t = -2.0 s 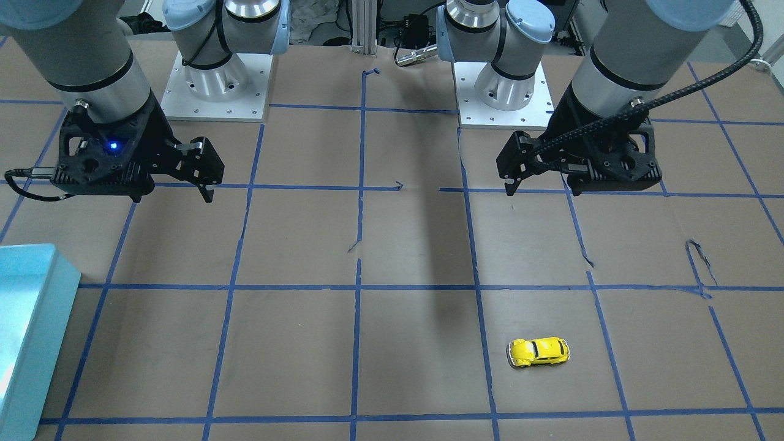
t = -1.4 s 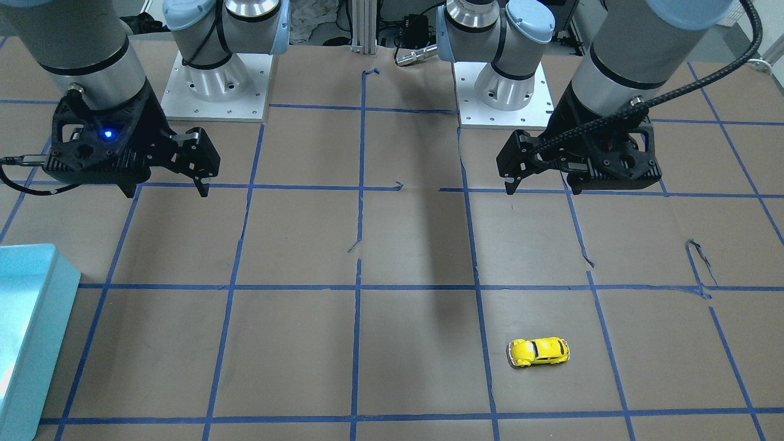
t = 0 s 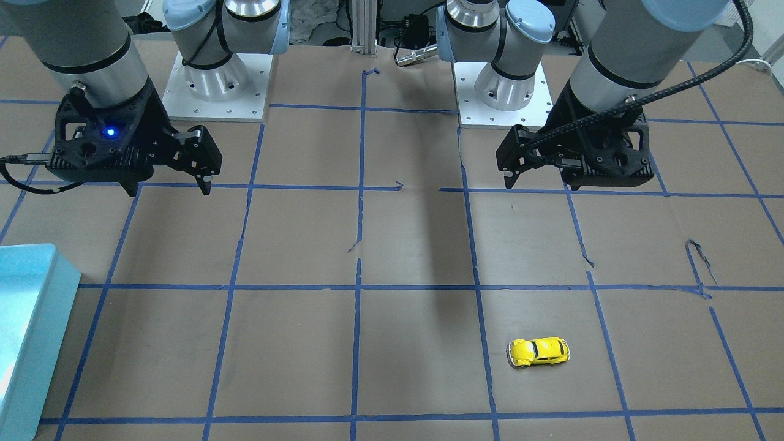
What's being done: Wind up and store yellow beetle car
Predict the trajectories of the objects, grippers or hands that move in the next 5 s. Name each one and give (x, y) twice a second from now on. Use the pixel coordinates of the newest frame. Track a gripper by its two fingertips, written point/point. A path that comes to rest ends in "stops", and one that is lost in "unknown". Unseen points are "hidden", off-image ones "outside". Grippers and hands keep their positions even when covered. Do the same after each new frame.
robot's left gripper: (569, 187)/(510, 186) (571, 188)/(512, 187) (567, 189)/(509, 188) (563, 188)/(506, 187) (564, 188)/(506, 187) (564, 188)/(507, 187) (565, 189)/(507, 188) (565, 191)/(508, 190) (571, 206)/(514, 207) (575, 232)/(526, 247) (552, 256)/(528, 293)

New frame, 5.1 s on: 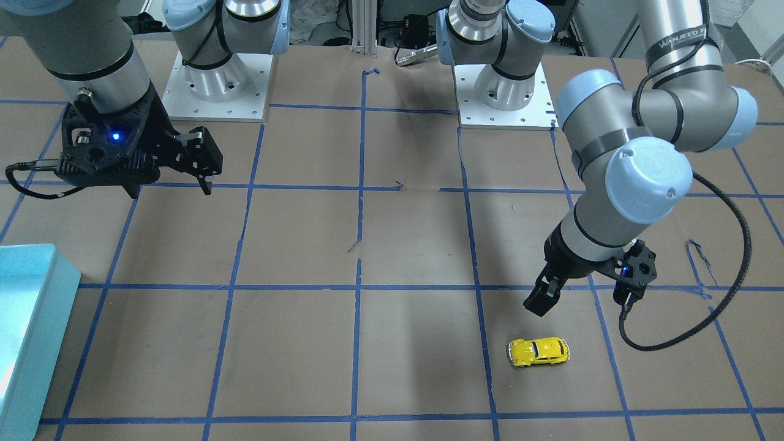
yellow beetle toy car: (538, 352) (538, 352) (538, 352) (537, 352) (535, 352) (533, 352) (495, 342) (459, 333) (474, 336) (492, 339) (513, 340)
robot's left gripper: (549, 265)/(531, 306) (554, 306)/(547, 351) (549, 327)/(546, 373) (542, 328)/(544, 373) (540, 334)/(544, 370) (538, 342)/(541, 364) (490, 333)/(492, 356) (460, 322)/(460, 344) (472, 326)/(472, 348) (494, 329)/(495, 352) (509, 330)/(509, 352)

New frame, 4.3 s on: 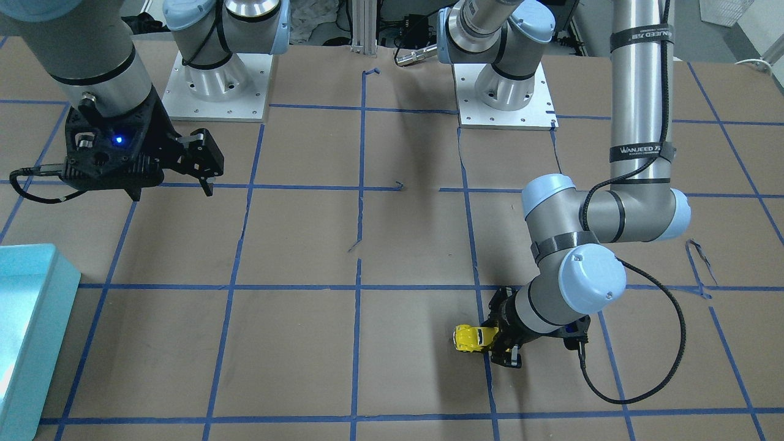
yellow beetle toy car: (483, 338) (504, 339) (525, 341) (545, 342) (563, 341) (584, 340) (605, 339) (616, 337) (627, 334) (610, 331) (537, 326)
robot's left gripper: (484, 328)/(484, 350) (502, 330)/(503, 352) (522, 331)/(523, 353) (548, 332)/(550, 354) (564, 331)/(567, 353) (584, 331)/(588, 353) (609, 330)/(612, 351) (624, 329)/(627, 350) (634, 326)/(638, 347) (642, 316)/(651, 357) (646, 313)/(655, 358)

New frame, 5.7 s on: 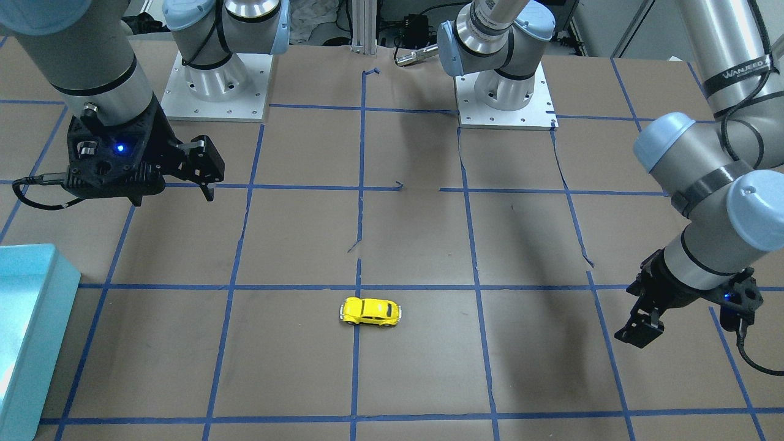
yellow beetle toy car: (370, 312) (346, 310) (323, 308) (303, 306) (303, 306) (303, 306) (303, 306) (303, 306) (303, 306) (296, 305) (249, 299)
robot's left gripper: (630, 296)/(621, 339) (669, 265)/(626, 293) (661, 208)/(599, 217) (643, 192)/(581, 196) (614, 187)/(555, 183) (595, 181)/(538, 172) stops
robot's right gripper: (209, 197)/(144, 201) (205, 198)/(139, 202) (200, 200)/(134, 206) (205, 211)/(143, 236) (229, 234)/(187, 277) (280, 255)/(259, 303) (307, 261)/(298, 307) (310, 270)/(304, 314) (312, 277)/(306, 320) (311, 290)/(307, 317) (274, 289)/(267, 312)

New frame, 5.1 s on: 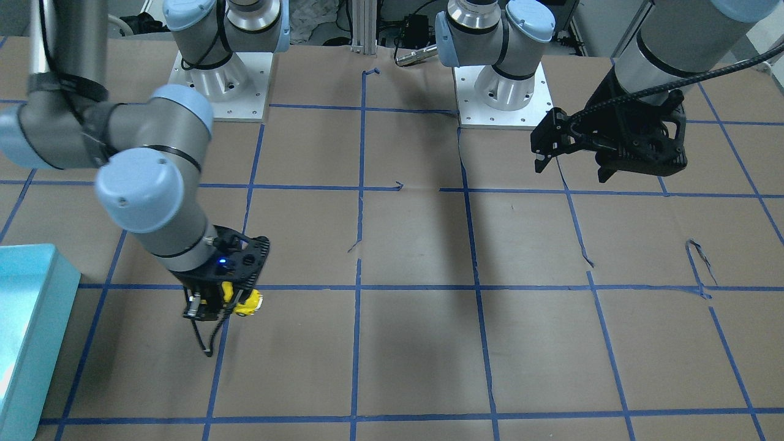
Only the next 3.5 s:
yellow beetle toy car: (235, 298) (119, 307) (2, 316) (3, 324) (3, 332) (4, 338) stops
robot's left gripper: (596, 179)/(539, 171) (593, 178)/(537, 172) (588, 176)/(529, 172) (565, 179)/(508, 172) (566, 179)/(510, 172) (567, 178)/(510, 172) (572, 175)/(515, 169) (573, 174)/(516, 168)
robot's right gripper: (239, 286)/(230, 309) (85, 285)/(68, 311) outside outside (8, 324)/outside outside (15, 290)/outside (135, 266)/(68, 307)

